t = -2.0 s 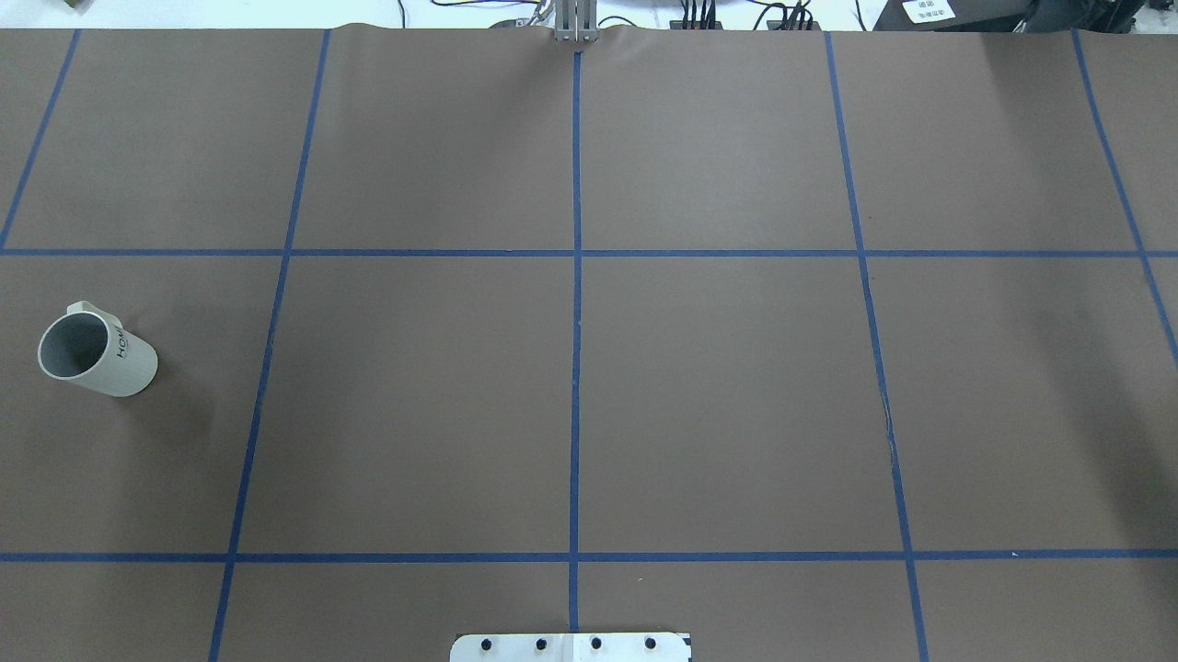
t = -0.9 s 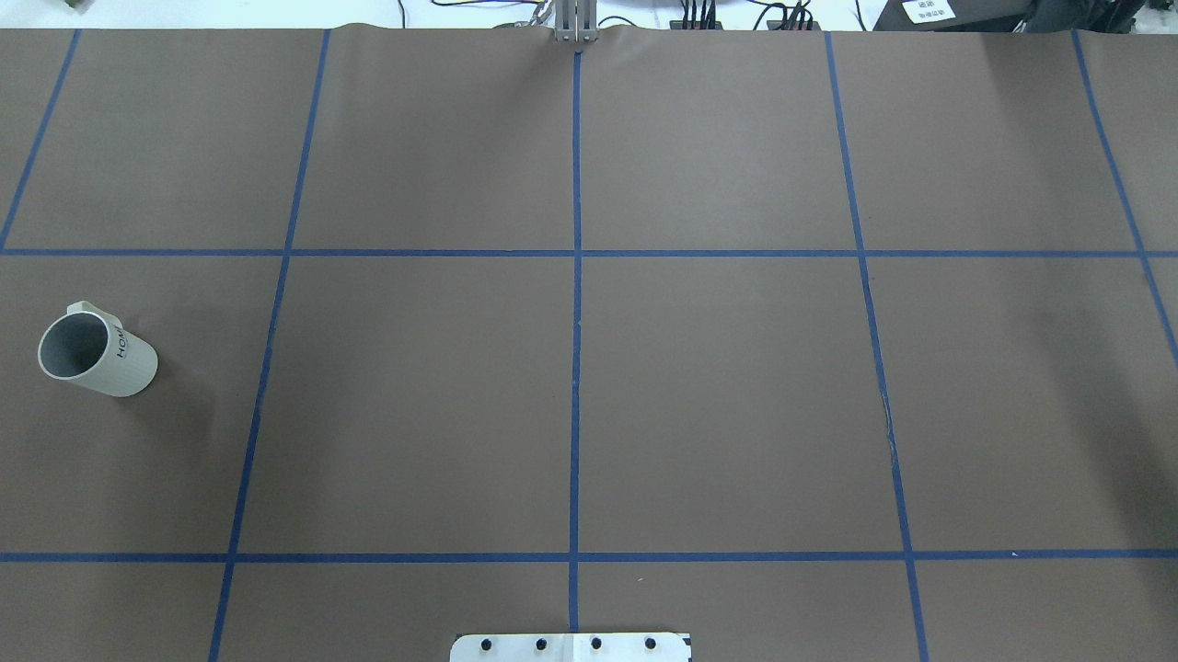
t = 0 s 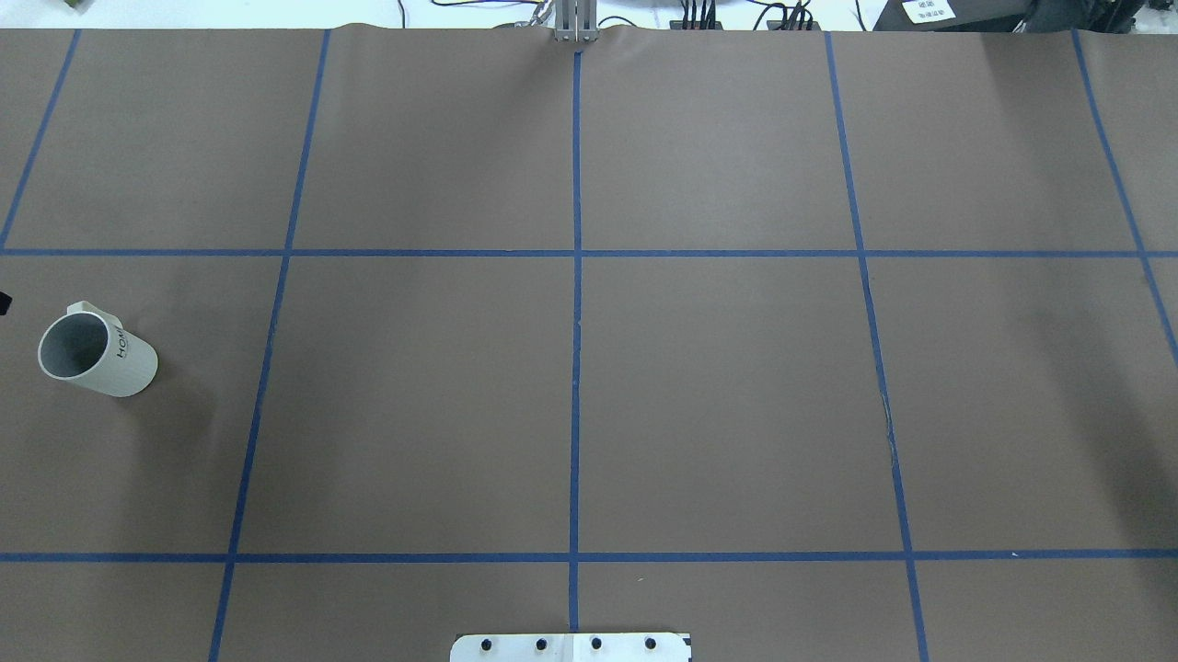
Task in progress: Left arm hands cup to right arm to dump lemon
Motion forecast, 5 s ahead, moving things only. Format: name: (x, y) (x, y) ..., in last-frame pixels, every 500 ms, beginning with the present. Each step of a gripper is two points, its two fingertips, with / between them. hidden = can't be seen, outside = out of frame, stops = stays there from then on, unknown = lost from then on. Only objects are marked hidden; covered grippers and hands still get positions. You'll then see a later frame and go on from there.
white mug: (98, 351) (98, 351) (98, 351) (98, 351) (98, 351) (101, 348) (150, 325) (229, 290) (308, 255) (390, 236) (437, 206)
lemon: hidden hidden hidden hidden hidden hidden hidden hidden (310, 261) (390, 243) (437, 214)
robot's left gripper: outside/(5, 307) outside/(37, 333) outside/(46, 340) (3, 343)/(74, 343) (15, 354)/(73, 353) (45, 355)/(58, 355) (80, 327)/(83, 327) (154, 269)/(157, 268) (263, 259)/(266, 258) (349, 241)/(353, 240) (394, 213)/(397, 212)
robot's right gripper: outside outside outside outside outside outside outside outside (1150, 254)/outside (1044, 223)/(1098, 190) (917, 214)/(971, 178)

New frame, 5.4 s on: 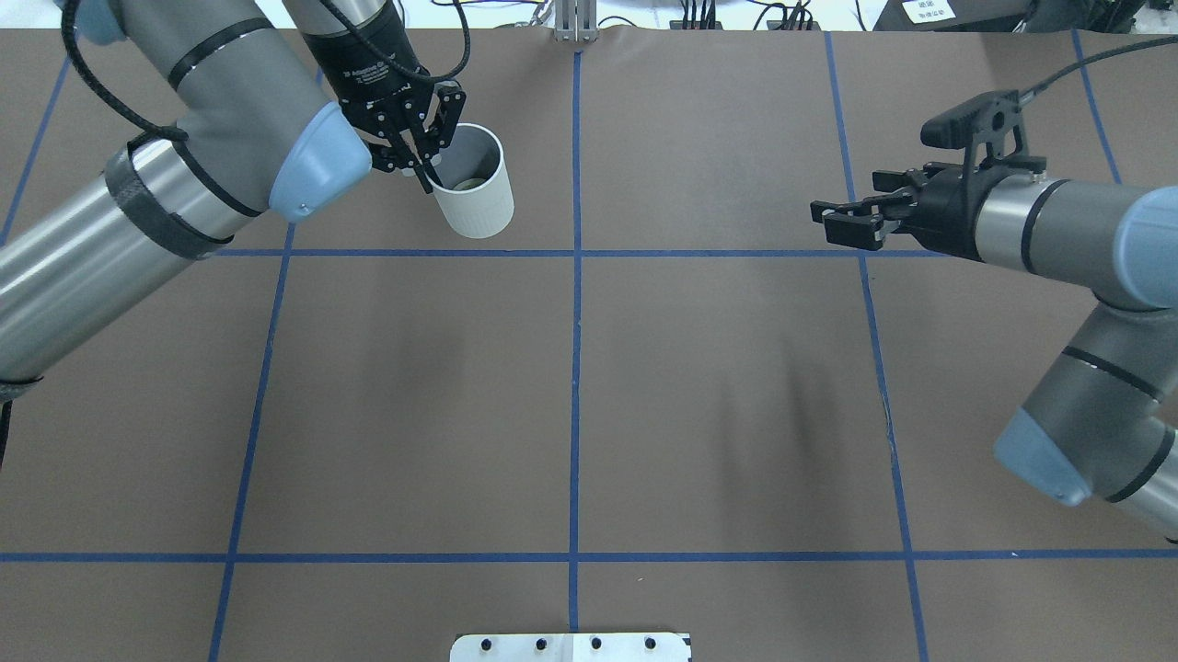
white mug: (471, 180) (502, 156) (531, 146) (554, 155) (571, 173) (588, 191) (602, 207) (608, 218) (615, 228) (620, 237) (624, 244)
lemon: (471, 189) (502, 165) (531, 155) (554, 164) (570, 182) (587, 199) (600, 215) (607, 225) (615, 235) (621, 246) (626, 256)
robot's left gripper: (432, 186)/(435, 185) (469, 160)/(472, 159) (492, 151)/(495, 149) (524, 162)/(527, 160) (551, 194)/(553, 192) (565, 211)/(567, 209) (570, 215)/(572, 213) (579, 230)/(581, 228) (584, 238)/(586, 236) (591, 249)/(594, 247) (602, 263)/(605, 261)
robot's right gripper: (813, 211)/(869, 182) (696, 256)/(756, 227) (639, 294)/(701, 263) (602, 289)/(671, 256) (595, 284)/(669, 253) (582, 282)/(656, 254) (581, 281)/(655, 253) (579, 279)/(654, 252) (583, 271)/(659, 245) stops

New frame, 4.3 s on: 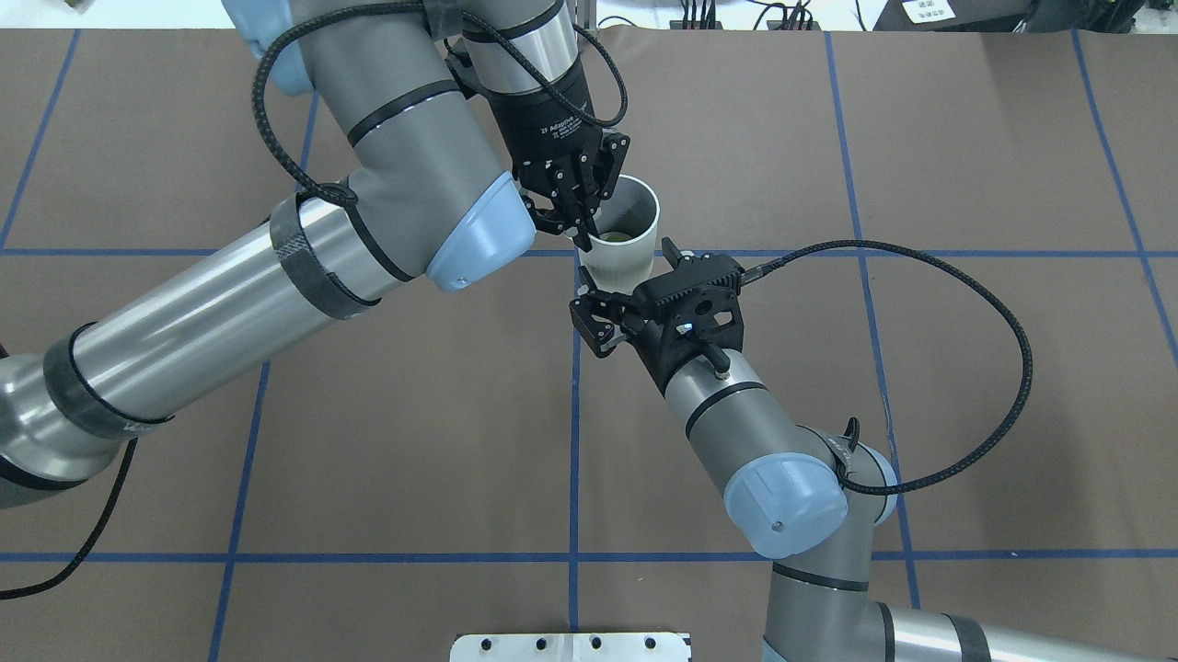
white mug: (618, 234) (622, 241) (627, 248) (628, 251) (651, 251) (728, 246) (806, 242) (903, 240) (1022, 242) (1112, 276) (1165, 292)
lemon: (618, 241) (623, 251) (628, 262) (630, 265) (631, 265) hidden hidden hidden hidden hidden hidden
robot's left gripper: (587, 243)/(589, 241) (598, 256)/(600, 254) (604, 267)/(607, 265) (605, 268)/(608, 266) (579, 271)/(629, 233) (551, 232)/(627, 173) (539, 227)/(613, 167) (532, 231)/(605, 173) (529, 231)/(602, 174) (524, 237)/(596, 180) (528, 245)/(599, 190)
robot's right gripper: (583, 271)/(660, 244) (584, 270)/(660, 244) (585, 271)/(661, 246) (587, 271)/(658, 247) (589, 271)/(656, 247) (606, 265)/(674, 242) (724, 257)/(790, 236) (861, 254)/(924, 238) (965, 254)/(1028, 245) (1060, 286)/(1117, 278) (1172, 297)/outside

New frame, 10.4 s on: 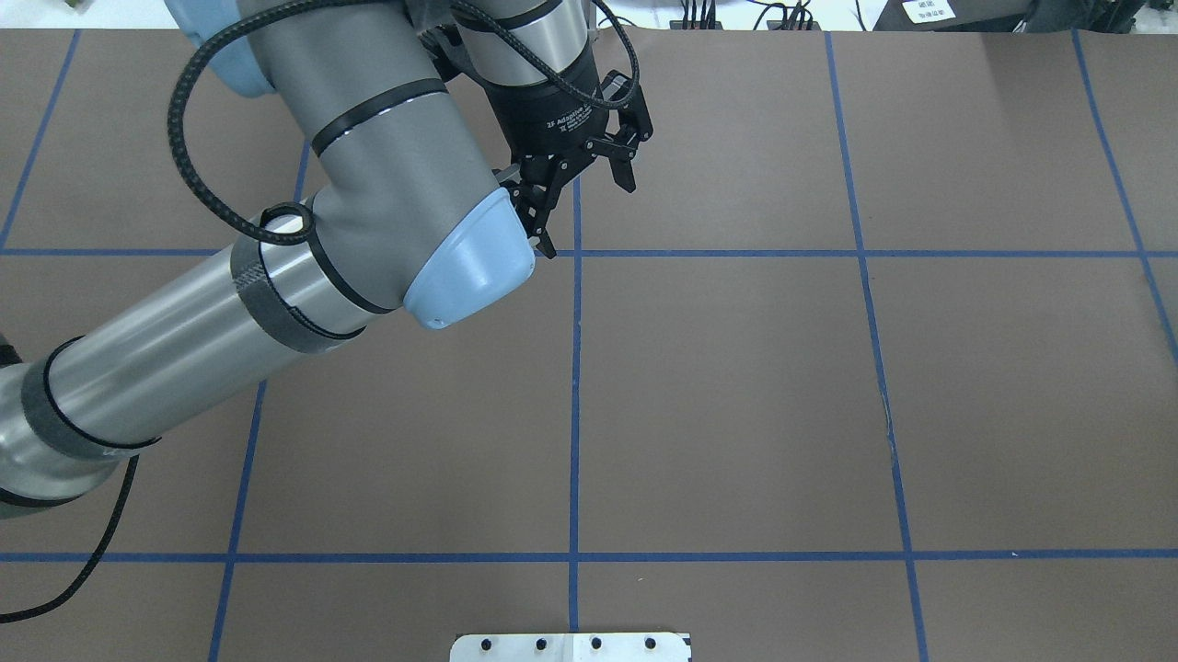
white mug: hidden hidden hidden hidden hidden (1157, 118) (1059, 77) (912, 80) (782, 112) (719, 146) (684, 176)
robot's left gripper: (550, 247)/(622, 188) (549, 247)/(621, 188) (547, 246)/(619, 188) (547, 246)/(619, 188) (543, 244)/(616, 186) (534, 229)/(609, 173) (518, 202)/(594, 148) (492, 167)/(570, 116) (467, 136)/(545, 85) (457, 122)/(535, 71) (456, 122)/(533, 72)
robot's right gripper: outside outside outside outside outside outside (1032, 59)/(1060, 105) (852, 83)/(904, 111) (731, 127)/(796, 139) (675, 166)/(742, 173) (634, 190)/(702, 196)

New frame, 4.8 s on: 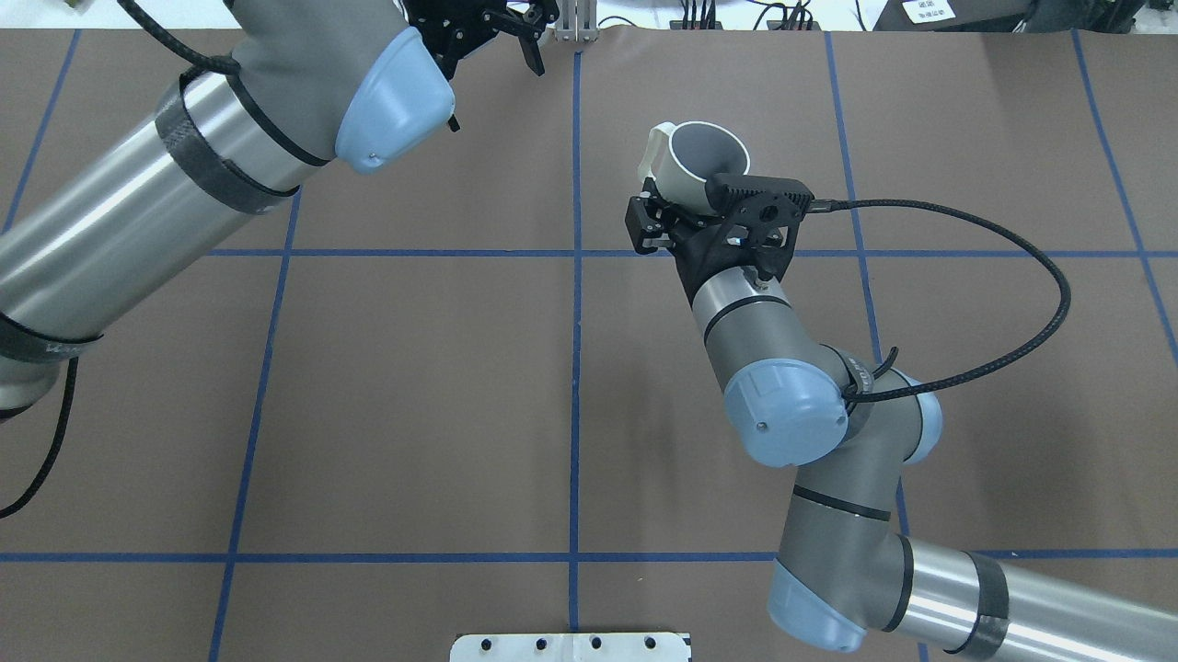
white mug: (694, 169) (662, 191) (631, 213) (608, 219) (606, 210) stops
robot's left gripper: (456, 122)/(533, 72) (457, 123)/(533, 73) (460, 127)/(537, 78) (480, 142)/(556, 94) (503, 178)/(581, 132) (523, 216)/(592, 178) (526, 224)/(587, 191) (534, 230)/(589, 201) (542, 233)/(592, 207) (559, 229)/(581, 217) (570, 223)/(573, 222)
robot's right gripper: (649, 185)/(716, 191) (616, 216)/(684, 219) (593, 234)/(663, 227) (576, 240)/(646, 225) (573, 235)/(643, 220) (573, 225)/(644, 211) (573, 223)/(645, 210) (572, 222)/(644, 209) (570, 222)/(642, 210) (567, 223)/(639, 210) (555, 223)/(638, 210)

